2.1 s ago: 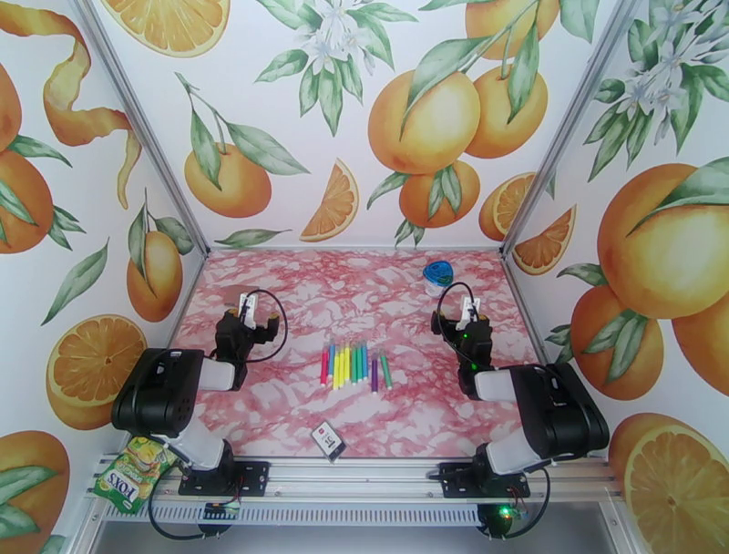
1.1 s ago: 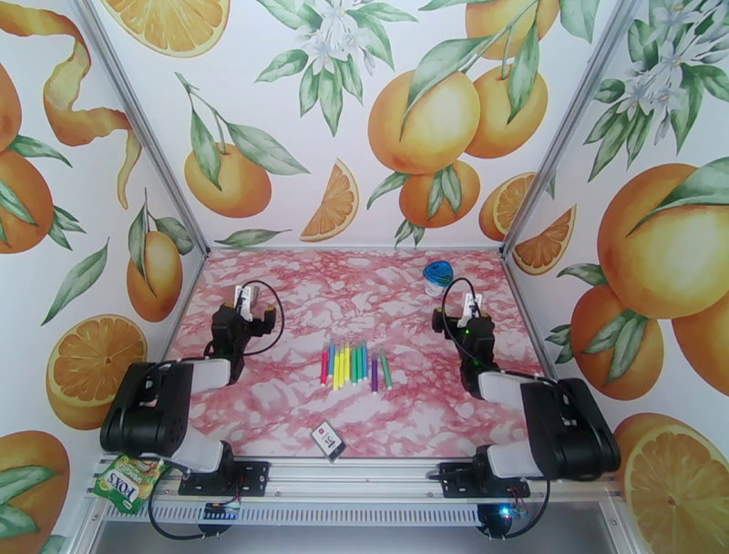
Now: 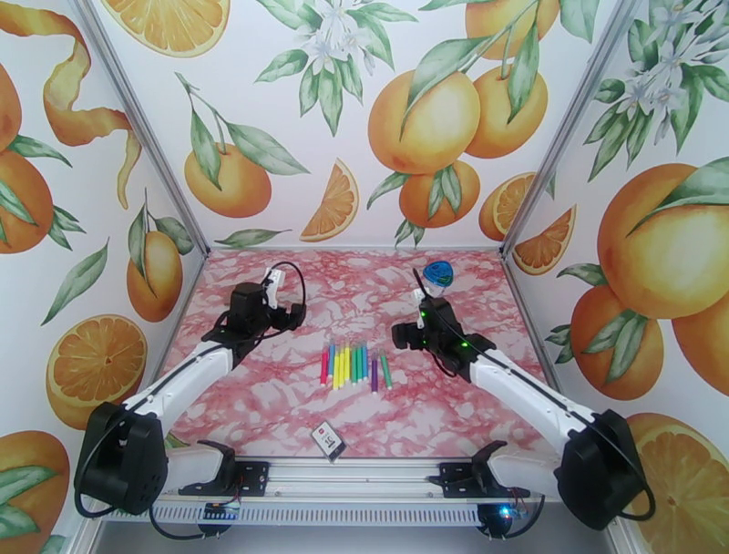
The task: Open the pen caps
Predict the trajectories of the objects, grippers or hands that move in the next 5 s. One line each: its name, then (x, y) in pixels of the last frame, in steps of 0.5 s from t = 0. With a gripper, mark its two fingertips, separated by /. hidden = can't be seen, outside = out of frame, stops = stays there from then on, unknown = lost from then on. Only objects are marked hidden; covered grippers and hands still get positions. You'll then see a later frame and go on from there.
green pen: (385, 370) (385, 370) (385, 370) (385, 370) (388, 370) (389, 367) (379, 357) (365, 342) (350, 327) (344, 326) (343, 324)
left gripper: (272, 301)/(302, 307) (279, 308)/(305, 312) (277, 307)/(302, 311) (277, 307)/(302, 311) (277, 307)/(302, 311) (281, 305)/(305, 310) (293, 301)/(316, 307) (310, 296)/(331, 304) (326, 291)/(345, 301) stops
right gripper: (395, 332)/(424, 326) (384, 352)/(407, 345) (377, 364)/(396, 359) (382, 373)/(395, 369) (386, 372)/(394, 370) (387, 369)/(392, 368) (377, 359)/(383, 357) (362, 345)/(368, 343) (347, 332)/(353, 328) (341, 329)/(346, 326) (339, 327)/(346, 324)

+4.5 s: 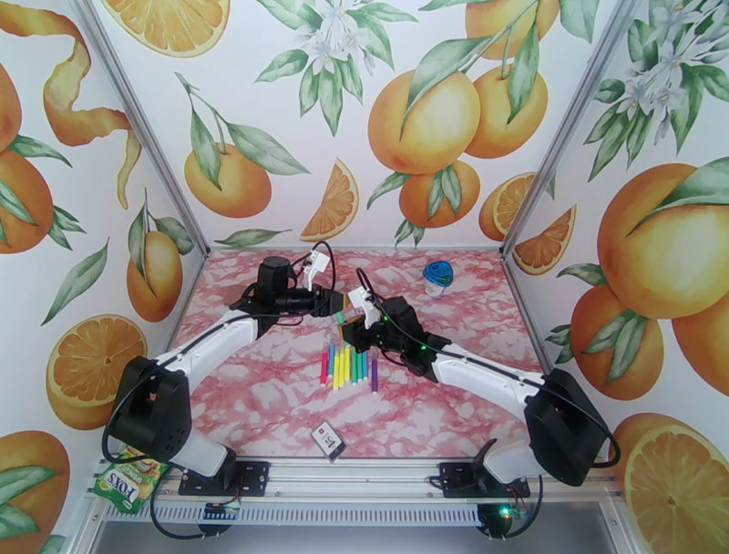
green pen: (344, 326) (343, 324) (343, 323) (344, 320) (345, 318) (345, 318) (349, 336) (360, 331) (376, 308) (403, 307) (417, 317)
left gripper: (330, 292)/(349, 300) (329, 291)/(346, 297) (331, 292)/(345, 296) (337, 292)/(346, 295) (343, 292)/(346, 293) (342, 292)/(345, 293) (318, 272)/(322, 273) (301, 273)/(304, 274) (292, 292)/(295, 293) (286, 308)/(289, 309) (282, 320)/(286, 321)
right gripper: (341, 329)/(346, 326) (339, 327)/(346, 324) (339, 327)/(346, 324) (341, 325)/(347, 322) (342, 324)/(349, 320) (342, 323)/(349, 319) (346, 341)/(352, 337) (357, 336)/(364, 332) (372, 312)/(379, 310) (400, 312)/(406, 311) (415, 320)/(420, 319)

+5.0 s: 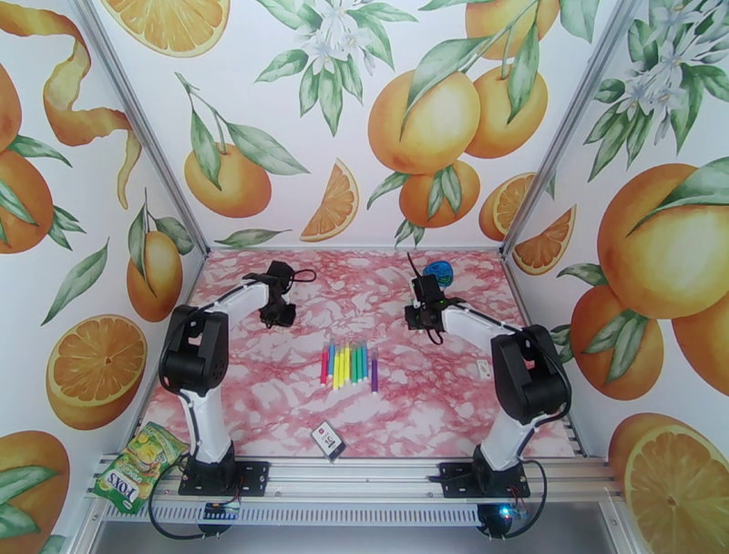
left gripper: (282, 320)/(286, 321) (277, 325)/(280, 326) (275, 328)/(278, 328) (270, 329)/(282, 329) (270, 326)/(290, 326) (279, 308)/(299, 311) (287, 301)/(305, 305) (285, 297)/(305, 300) stops
right gripper: (415, 320)/(420, 319) (417, 327)/(423, 326) (419, 330)/(425, 329) (416, 332)/(427, 330) (414, 324)/(430, 323) (391, 328)/(408, 324) (373, 348)/(389, 343) (368, 364)/(382, 360) (370, 373)/(382, 371) (373, 375)/(383, 373) (376, 376)/(384, 374)

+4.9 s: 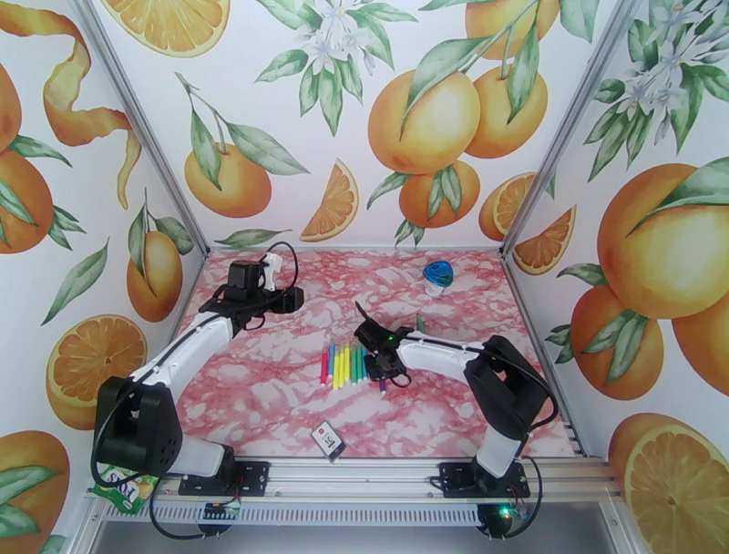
purple pen: (380, 374) (381, 372) (382, 366) (376, 344) (363, 326) (351, 321) stops
left gripper: (285, 295)/(303, 299) (286, 295)/(305, 299) (289, 295)/(308, 300) (297, 293)/(316, 298) (305, 291)/(325, 296) (323, 294)/(342, 301) (329, 293)/(346, 299) (333, 291)/(350, 296) stops
right gripper: (376, 376)/(384, 374) (378, 375)/(385, 373) (379, 369)/(385, 368) (372, 349)/(379, 347) (360, 331)/(367, 328) (347, 325)/(354, 323) stops

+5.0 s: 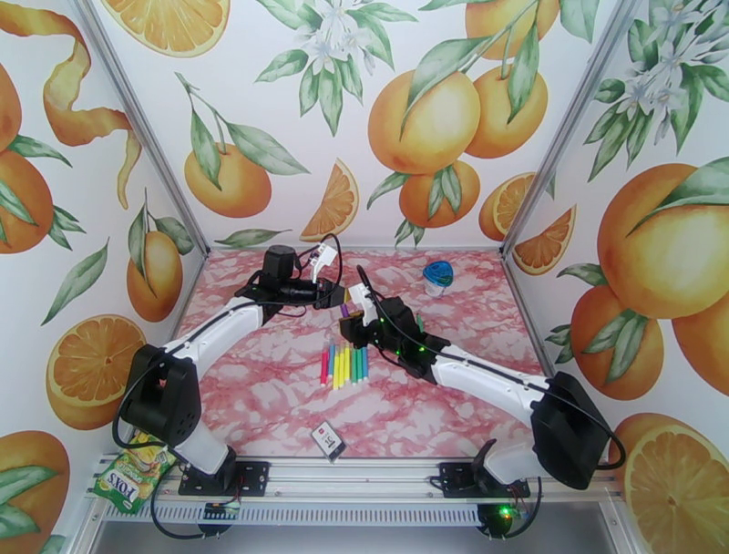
purple pen: (347, 318) (348, 316) (349, 315) (349, 315) (349, 321) (355, 322) (370, 312) (387, 304) (417, 305) (434, 316) (435, 322)
left gripper: (338, 291)/(350, 294) (345, 291)/(351, 292) (346, 289)/(351, 290) (344, 287)/(349, 288) (327, 274)/(332, 276) (310, 270)/(314, 271) (298, 282)/(301, 283) (284, 293)/(287, 294) (267, 303)/(270, 304) (259, 316)/(262, 317) (259, 326)/(262, 326)
right gripper: (344, 323)/(351, 320) (345, 321)/(352, 318) (346, 319)/(353, 317) (347, 319)/(354, 317) (347, 326)/(354, 323) (352, 328)/(359, 325) (367, 319)/(374, 316) (385, 312)/(392, 310) (413, 312)/(420, 311) (431, 318)/(437, 317) (432, 324)/(439, 323)

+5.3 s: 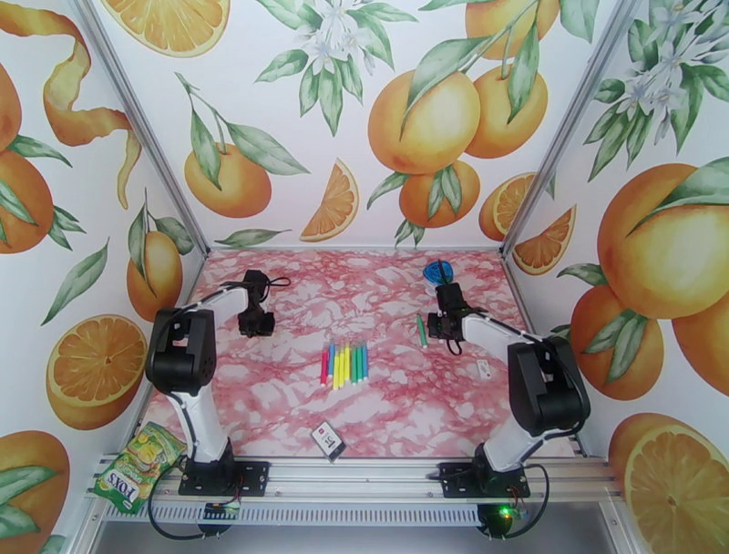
left gripper: (259, 332)/(262, 332) (258, 333)/(263, 333) (257, 334)/(263, 334) (256, 331)/(268, 331) (254, 328)/(272, 328) (255, 324)/(277, 324) (264, 312)/(287, 314) (272, 303)/(294, 306) stops
right gripper: (433, 327)/(440, 327) (431, 329)/(437, 329) (428, 331)/(435, 331) (427, 328)/(437, 328) (425, 325)/(439, 325) (418, 325)/(435, 325) (392, 338)/(407, 336) (369, 350)/(382, 347) (363, 360)/(375, 357) stops

